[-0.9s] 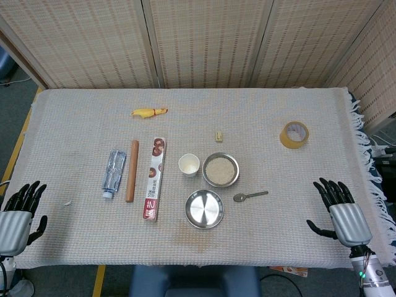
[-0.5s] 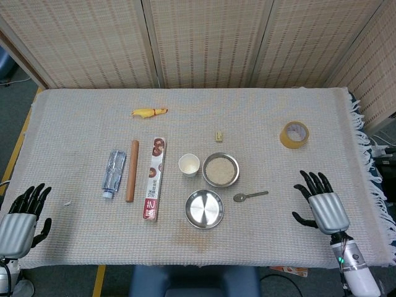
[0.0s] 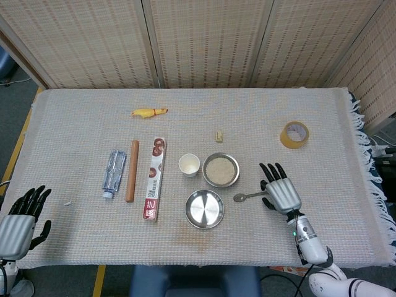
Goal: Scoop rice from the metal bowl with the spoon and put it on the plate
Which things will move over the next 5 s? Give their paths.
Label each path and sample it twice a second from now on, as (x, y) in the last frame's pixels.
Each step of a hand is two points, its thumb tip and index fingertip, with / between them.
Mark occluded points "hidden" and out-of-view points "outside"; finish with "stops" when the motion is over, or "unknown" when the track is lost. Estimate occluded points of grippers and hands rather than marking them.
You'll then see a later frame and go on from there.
small metal spoon: (249, 196) (249, 196) (249, 196) (249, 196) (249, 196) (249, 195) (249, 193) (257, 184) (255, 163) (238, 164) (231, 166)
right robot hand: (263, 199)/(262, 187) (254, 199)/(252, 191) (253, 197)/(251, 190) (252, 197)/(251, 191) (252, 197)/(251, 191) (252, 196)/(250, 191) (253, 194)/(251, 189) (260, 187)/(259, 182) (258, 166)/(255, 160) (238, 167)/(235, 161) (231, 169)/(228, 162)

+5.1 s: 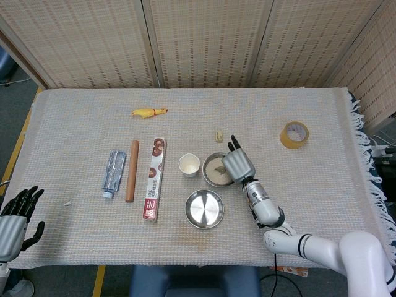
small metal spoon: (231, 166) (234, 168) (235, 166) (217, 155) (202, 155) (198, 155) (195, 161) (202, 168) (209, 203) (205, 210) (205, 210)
right robot hand: (231, 169)/(229, 163) (238, 170)/(236, 164) (238, 168)/(236, 163) (221, 157)/(220, 152) (205, 158)/(202, 152) (199, 158)/(195, 153) (198, 162)/(195, 157) (205, 170)/(201, 164) (215, 204)/(211, 197) (209, 212)/(202, 202) (217, 216)/(199, 189)

